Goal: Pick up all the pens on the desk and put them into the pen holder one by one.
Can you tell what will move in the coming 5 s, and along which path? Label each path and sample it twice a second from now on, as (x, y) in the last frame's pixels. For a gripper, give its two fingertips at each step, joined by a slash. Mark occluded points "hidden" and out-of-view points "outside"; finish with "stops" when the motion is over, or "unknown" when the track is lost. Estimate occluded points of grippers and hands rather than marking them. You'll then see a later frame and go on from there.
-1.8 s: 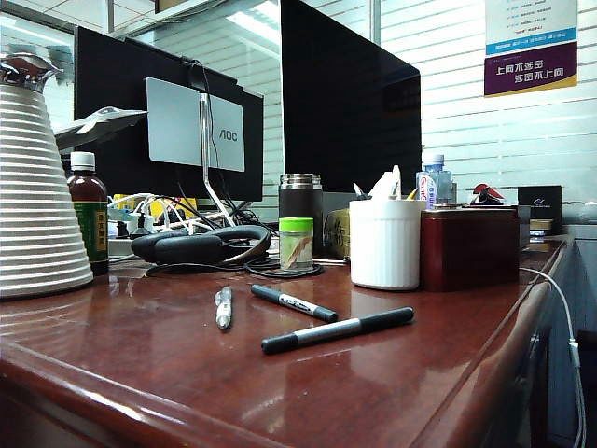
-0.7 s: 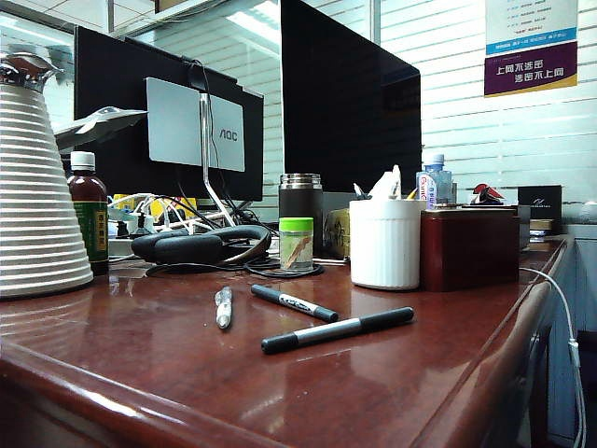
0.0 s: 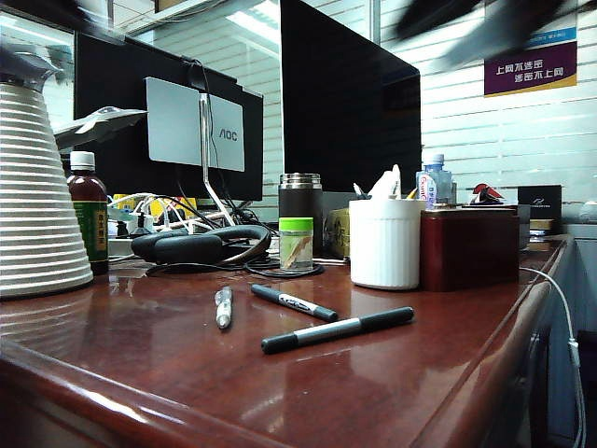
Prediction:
black marker with white label: (294, 303) (294, 303) (294, 303) (300, 264) (325, 185) (367, 74) (363, 161) (328, 222) (287, 273) stops
clear pen with white grip: (224, 307) (224, 307) (224, 307) (187, 313) (162, 317) stops
robot's left gripper: (65, 77)/(117, 40) (92, 160)/(152, 145) (67, 186)/(129, 177) (57, 199)/(118, 191) (52, 199)/(114, 193) (59, 188)/(122, 182) (58, 211)/(120, 217) (66, 232)/(127, 240) (95, 210)/(151, 212) (130, 284)/(181, 283) (147, 313)/(196, 317)
robot's right gripper: (374, 56)/(424, 77) (290, 210)/(339, 219) (259, 315)/(314, 306) (269, 318)/(274, 316) (283, 95)/(288, 97) (369, 82)/(373, 83) (361, 162)/(365, 163) (354, 150)/(371, 153) (327, 76)/(349, 86) (397, 183)/(414, 191) (410, 193)/(426, 202)

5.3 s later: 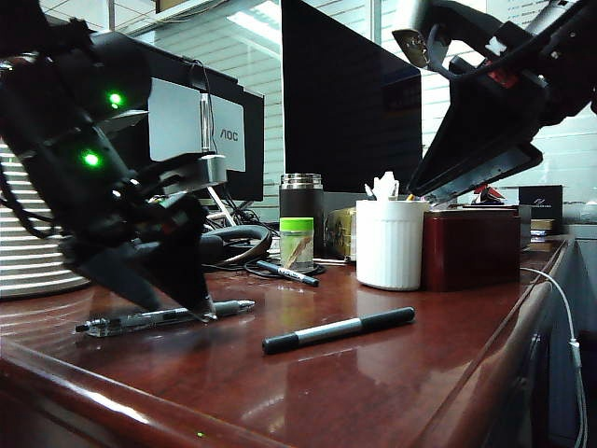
black marker with white label: (287, 273) (287, 273) (287, 273) (287, 273) (287, 273) (287, 273) (287, 273) (287, 273) (287, 273) (298, 271) (319, 239)
clear pen with white grip: (165, 317) (199, 263) (283, 150) (311, 109) (362, 165) (372, 218) (368, 223) stops
toothpick jar with green lid: (296, 245) (296, 245) (296, 245) (296, 245) (296, 245) (296, 245) (296, 245) (296, 245) (296, 245) (314, 245) (326, 246)
robot's left gripper: (160, 318)/(205, 322) (193, 316)/(196, 316) (304, 94)/(306, 92) (320, 99)/(322, 97) (375, 121)/(376, 119) (373, 175)/(385, 165) (359, 88)/(375, 62) (255, 262)/(309, 232) (264, 280)/(318, 251) (303, 285)/(310, 279) (320, 269)/(321, 268)
robot's right gripper: (410, 193)/(426, 202) (409, 192)/(425, 201) (388, 139)/(406, 145) (417, 61)/(445, 61) (453, 34)/(486, 30) (460, 38)/(493, 34) (461, 41)/(494, 37) (461, 42)/(494, 38) (463, 47)/(495, 43) (463, 48)/(496, 44) (469, 49)/(502, 44)

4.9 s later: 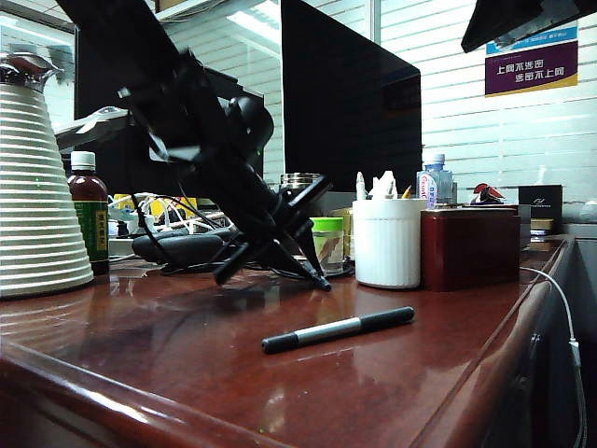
black marker with white label: (312, 273) (351, 106) (363, 152) (366, 138) (383, 170) (382, 191) stops
robot's left gripper: (320, 280)/(322, 278) (348, 105)/(350, 104) (369, 147)/(370, 146) (366, 137)/(367, 136) (384, 171)/(386, 170) (379, 172)/(401, 152) (351, 86)/(374, 41) (256, 242)/(309, 224) (296, 277)/(361, 271) (314, 326)/(386, 330) (342, 337)/(349, 337)
robot's right gripper: (465, 48)/(498, 44) (471, 50)/(504, 44) (473, 57)/(506, 51) (471, 89)/(503, 82) (470, 90)/(503, 83) (470, 90)/(503, 83) (473, 94)/(505, 87) (488, 109)/(521, 102) (494, 108)/(526, 104) (500, 124)/(531, 122) (472, 110)/(490, 133)

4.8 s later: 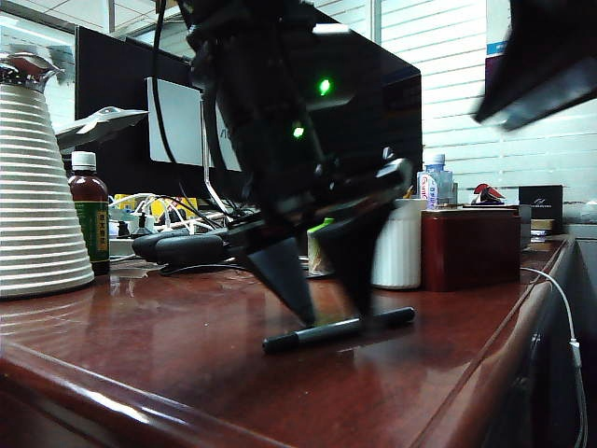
black marker with white label: (382, 191) (382, 191) (382, 191) (382, 191) (387, 190) (393, 189) (393, 189) (393, 189) (393, 189) (397, 187) (402, 186)
black and silver pen: (338, 329) (337, 329) (355, 190) (379, 123) (384, 147) (380, 167) (388, 176) (390, 173) (383, 200) (376, 221) (374, 222)
robot's left gripper: (321, 331)/(376, 333) (345, 335)/(348, 335) (368, 153)/(370, 152) (385, 96)/(387, 95) (396, 155)/(398, 154) (381, 172)/(383, 172) (384, 184)/(406, 170) (392, 175)/(414, 162) (378, 190)/(412, 172) (382, 189)/(411, 174) (390, 182)/(410, 169)
robot's right gripper: (472, 117)/(495, 130) (479, 112)/(496, 137) (455, 80)/(473, 100) (447, 16)/(475, 24) (464, 9)/(493, 13) (458, 43)/(487, 47) (458, 44)/(487, 47) (459, 47)/(488, 50) stops

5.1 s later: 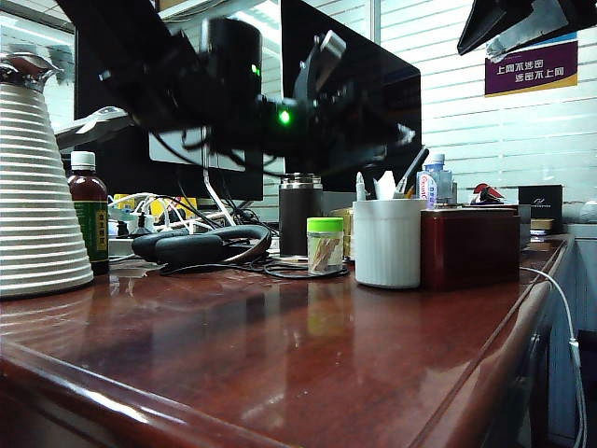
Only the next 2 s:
robot's left gripper: (388, 150)/(408, 136) outside outside outside (31, 152)/(31, 151)
robot's right gripper: (460, 50)/(489, 53) outside outside outside outside

